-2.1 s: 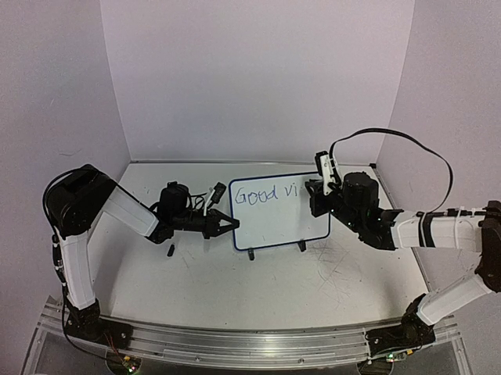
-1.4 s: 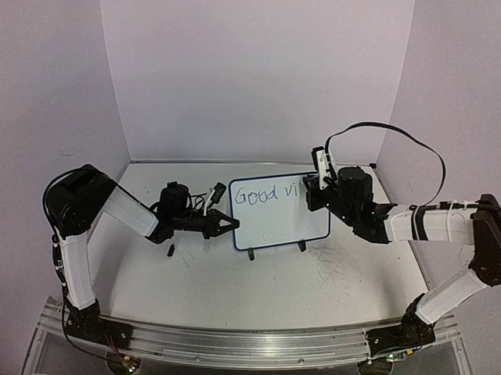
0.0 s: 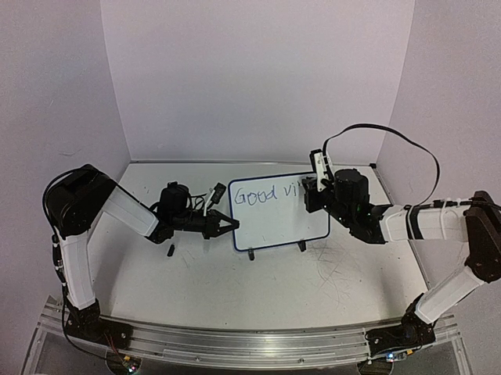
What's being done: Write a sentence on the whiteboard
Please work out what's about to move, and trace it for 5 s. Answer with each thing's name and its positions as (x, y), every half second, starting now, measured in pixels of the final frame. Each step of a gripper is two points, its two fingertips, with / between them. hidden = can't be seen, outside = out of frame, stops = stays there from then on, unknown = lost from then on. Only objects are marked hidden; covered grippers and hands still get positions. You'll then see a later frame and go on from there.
marker pen: (309, 184) (311, 193) (311, 192) (311, 186) (313, 184) (314, 186) (313, 189) (315, 189) (319, 189) (317, 188) (319, 184)
robot's right gripper: (305, 181)/(307, 180) (305, 189)/(307, 189) (305, 189)/(307, 188) (306, 181)/(308, 181) (309, 180)/(311, 179) (309, 184)/(311, 183) (306, 186)/(308, 186) (314, 182)/(316, 182) (313, 186)/(315, 186) (313, 185)/(315, 185) (316, 181)/(318, 181)

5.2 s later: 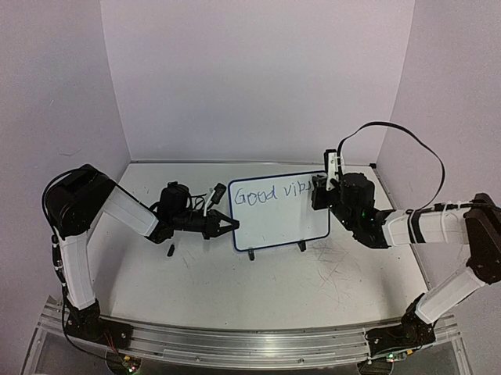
robot's right gripper: (315, 178)/(317, 178) (313, 181)/(315, 181) (316, 189)/(318, 189) (323, 179)/(325, 178) (323, 181)/(325, 180) (325, 181)/(327, 181) (322, 180)/(324, 180) (320, 182)/(322, 182) (323, 184)/(325, 184) (323, 188)/(325, 188) (321, 187)/(323, 187)

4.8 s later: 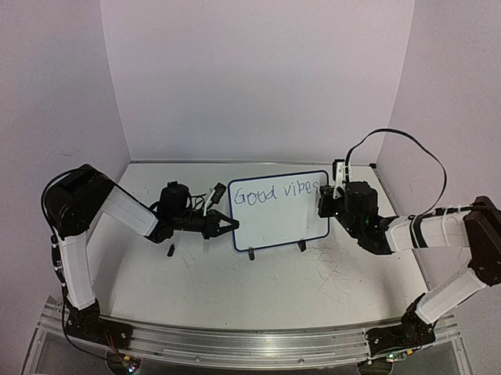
marker pen: (326, 191) (326, 187) (341, 182) (311, 196) (291, 202) (271, 209) (253, 214) stops
robot's right gripper: (322, 188)/(324, 188) (318, 185)/(321, 185) (334, 183)/(336, 183) (303, 193)/(305, 192) (278, 203)/(280, 202) (255, 214)/(257, 213) (245, 211)/(246, 210) (249, 208)/(251, 206) (248, 208)/(250, 207) (246, 210)/(248, 209) (247, 213)/(249, 212)

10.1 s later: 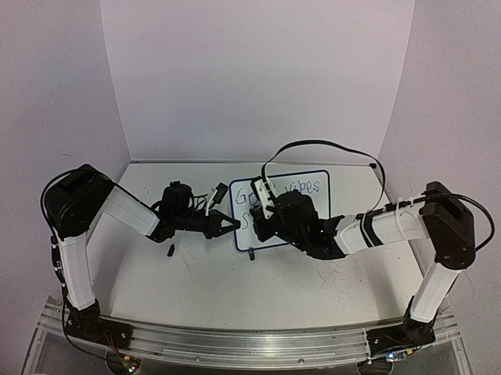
marker pen: (259, 213) (260, 218) (262, 220) (264, 214) (265, 209) (266, 214) (270, 215) (274, 208) (273, 209) (272, 209) (273, 215)
robot's right gripper: (253, 210)/(255, 209) (255, 219)/(257, 218) (256, 218)/(258, 217) (257, 212)/(260, 211) (259, 204)/(261, 203) (261, 213)/(263, 212) (263, 217)/(265, 216) (267, 204)/(269, 203) (264, 207)/(266, 206) (264, 206)/(267, 205) (267, 216)/(269, 215)

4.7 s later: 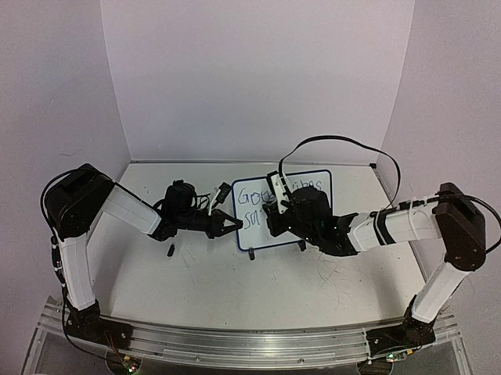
marker pen: (272, 209) (273, 218) (274, 217) (273, 213) (271, 213) (270, 213) (270, 211) (271, 211) (272, 215) (272, 220) (272, 222)
robot's right gripper: (265, 206)/(267, 205) (267, 217)/(269, 216) (268, 215)/(270, 215) (267, 210)/(270, 209) (271, 207)/(273, 206) (263, 211)/(265, 210) (263, 207)/(265, 206) (266, 206)/(268, 205) (267, 211)/(269, 210) (268, 220)/(270, 219) (267, 220)/(269, 219)

